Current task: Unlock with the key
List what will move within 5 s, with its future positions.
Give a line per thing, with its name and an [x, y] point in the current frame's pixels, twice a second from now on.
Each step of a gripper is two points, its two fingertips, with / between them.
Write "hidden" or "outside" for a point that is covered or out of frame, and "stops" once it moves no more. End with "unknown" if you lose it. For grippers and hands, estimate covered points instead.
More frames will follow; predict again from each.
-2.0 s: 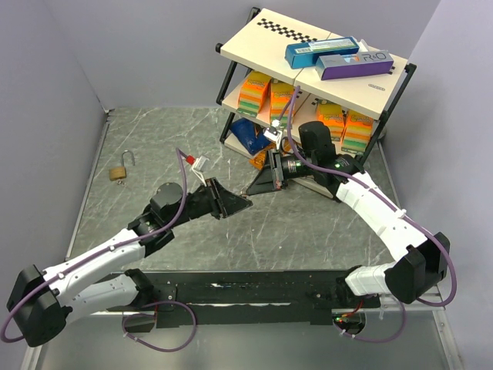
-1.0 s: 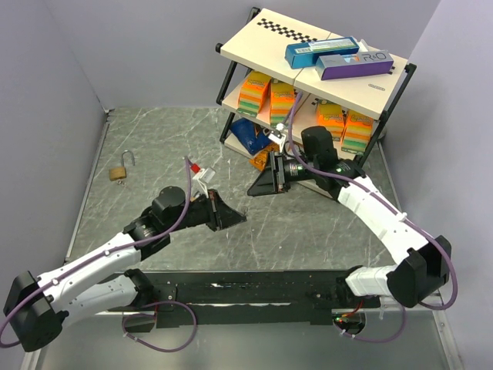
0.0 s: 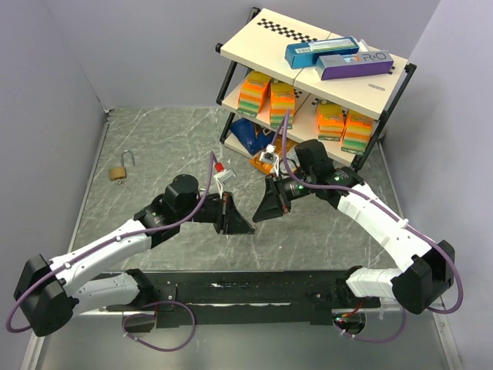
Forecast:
small silver key on ring: [254, 227] [254, 227] [253, 226] [254, 211] [251, 203] [247, 203] hidden hidden hidden hidden hidden
robot's left gripper: [254, 230]/[254, 230] [254, 231]/[254, 231] [246, 216]/[256, 221] [232, 208]/[245, 195] [242, 213]/[250, 194] [245, 215]/[250, 195] [247, 211]/[250, 201] [249, 211]/[251, 203] [249, 211]/[251, 205] [249, 215]/[251, 206] [247, 214]/[248, 206]
robot's right gripper: [253, 219]/[253, 218] [253, 221]/[253, 221] [254, 220]/[254, 220] [258, 203]/[258, 203] [254, 194]/[254, 194] [248, 200]/[248, 200] [244, 205]/[244, 205] [243, 208]/[243, 208] [242, 208]/[242, 208] [245, 210]/[245, 210] [245, 213]/[245, 213]

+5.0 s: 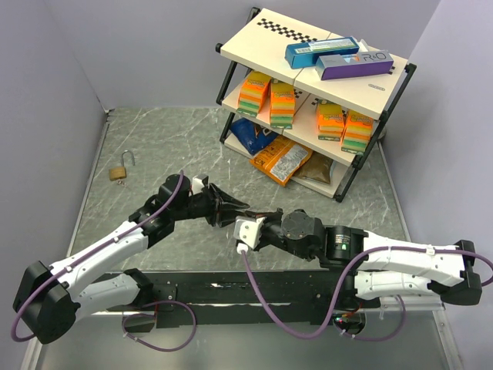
small silver key on ring: hidden [247, 217] [245, 215] [232, 197] [234, 199] [236, 201] [238, 202] [237, 203] [237, 203] [250, 192] [257, 186]
robot's left gripper: [247, 214]/[248, 206] [247, 212]/[248, 209] [246, 209]/[246, 209] [230, 186]/[230, 186] [235, 186]/[235, 186] [237, 188]/[237, 188] [240, 189]/[240, 189] [240, 190]/[240, 190] [241, 191]/[241, 191] [214, 176]/[228, 174] [182, 195]/[205, 194]
robot's right gripper: [245, 212]/[245, 212] [244, 217]/[244, 217] [245, 220]/[245, 217] [257, 211]/[266, 197] [253, 201]/[256, 194] [250, 205]/[251, 201] [243, 203]/[244, 200] [239, 203]/[239, 201] [237, 203]/[237, 203] [249, 189]/[249, 189] [259, 187]/[259, 187]

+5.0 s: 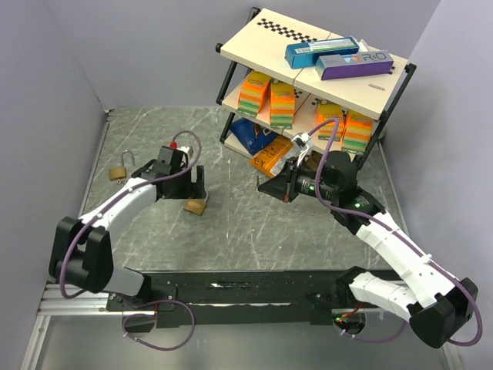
brass padlock: [196, 203] [196, 203] [196, 203] [199, 203] [210, 205] [221, 207] [232, 209] [234, 210] [236, 211] stops
small silver key on ring: [257, 186] [257, 186] [257, 186] [258, 186] [253, 198] [247, 210] [241, 222] [243, 231] [244, 227] stops
robot's left gripper: [180, 196]/[204, 196] [181, 200]/[205, 204] [185, 201]/[207, 206] [190, 202]/[207, 206] [197, 206]/[214, 204] [223, 209]/[237, 199] [227, 212]/[240, 200] [229, 213]/[241, 201] [230, 215]/[242, 203] stops
robot's right gripper: [259, 187]/[259, 187] [258, 187]/[258, 187] [259, 188]/[259, 188] [259, 188]/[259, 188] [260, 192]/[260, 192] [244, 213]/[244, 213] [242, 225]/[242, 225] [243, 231]/[243, 231] [244, 227]/[244, 227] [244, 225]/[244, 225] [244, 223]/[244, 223]

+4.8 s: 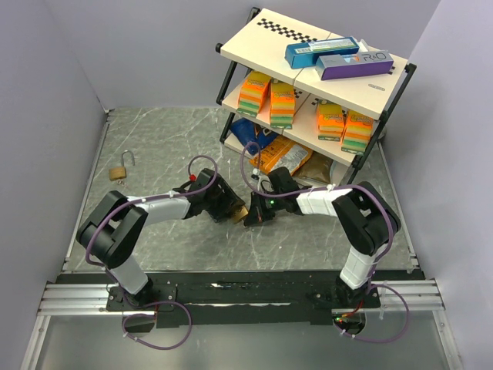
brass padlock: [237, 212] [238, 212] [240, 208] [243, 204] [243, 189] [241, 181] [241, 179] [240, 177] [239, 174] [242, 185] [242, 196]
small silver key on ring: [245, 224] [246, 224] [247, 219] [248, 215] [246, 202] [245, 197] [244, 195] [244, 194] [243, 192] [247, 200] [248, 208]
robot's left gripper: [231, 215]/[243, 203] [233, 215]/[245, 204] [239, 212]/[250, 200] [241, 211]/[252, 198] [240, 197]/[251, 186] [239, 188]/[248, 178] [238, 186]/[247, 176] [238, 183]/[247, 174] [237, 181]/[246, 173] [234, 189]/[246, 180] [235, 201]/[249, 193]
robot's right gripper: [245, 223]/[245, 223] [245, 222]/[245, 222] [249, 215]/[249, 215] [251, 213]/[251, 213] [249, 201]/[249, 201] [247, 193]/[247, 193] [246, 191]/[246, 191] [245, 190]/[245, 190] [244, 188]/[244, 188] [246, 194]/[247, 194] [251, 204]/[256, 204]

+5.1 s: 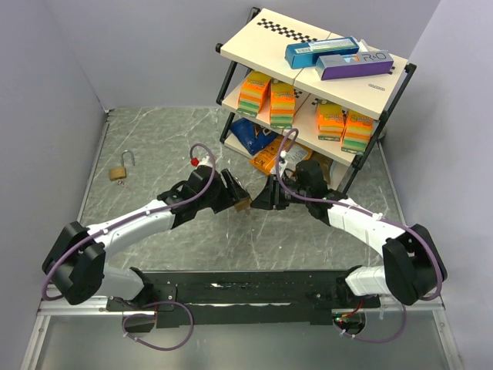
brass padlock: [241, 199] [237, 211] [236, 214] [233, 216] [230, 215] [228, 214] [228, 213] [227, 213] [227, 215] [233, 217] [239, 220]
small silver key on ring: [247, 210] [240, 228] [237, 231] [234, 233] [230, 233] [229, 232] [228, 231] [228, 231] [228, 232] [234, 235] [240, 238]
robot's left gripper: [233, 202]/[247, 195] [231, 215]/[243, 214] [230, 216]/[241, 217] [225, 218]/[238, 220] [221, 218]/[234, 220] [219, 217]/[232, 218] [217, 216]/[231, 216] [220, 218]/[233, 219] [219, 218]/[232, 219] [229, 219]/[239, 220] [234, 224]/[243, 223]
robot's right gripper: [251, 204]/[256, 204] [249, 186]/[256, 183] [234, 202]/[243, 197] [227, 196]/[236, 192] [230, 200]/[233, 199] [230, 199]/[231, 199] [229, 198]/[237, 197] [224, 197]/[228, 196] [226, 197]/[226, 197] [230, 197]/[230, 197] [235, 201]/[235, 201]

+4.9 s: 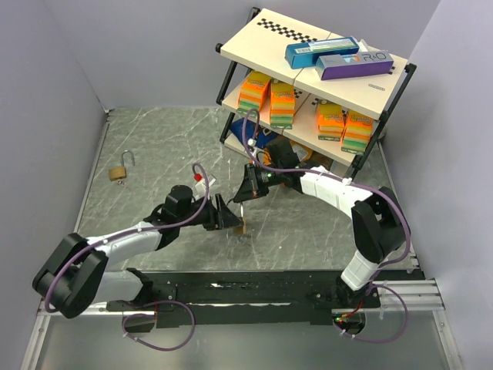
brass padlock: [239, 220] [239, 220] [242, 220] [241, 220] [239, 220] [231, 221] [227, 222] stops
small silver key on ring: [240, 237] [240, 238] [242, 237] [241, 237] [238, 237] [228, 237] stops
robot's left gripper: [234, 224]/[243, 223] [232, 222]/[244, 220] [227, 211]/[243, 210] [231, 215]/[243, 213] [229, 215]/[240, 214] [218, 215]/[231, 213] [209, 216]/[223, 214] [195, 221]/[217, 217] [202, 224]/[226, 222] [215, 223]/[240, 224] [219, 222]/[237, 223]
robot's right gripper: [234, 201]/[234, 201] [236, 201]/[236, 201] [237, 200]/[237, 200] [236, 201]/[236, 201] [237, 202]/[237, 202] [229, 201]/[229, 201] [220, 203]/[220, 203] [219, 203]/[219, 203] [214, 201]/[223, 200] [233, 184]/[245, 182] [248, 184]/[261, 182]

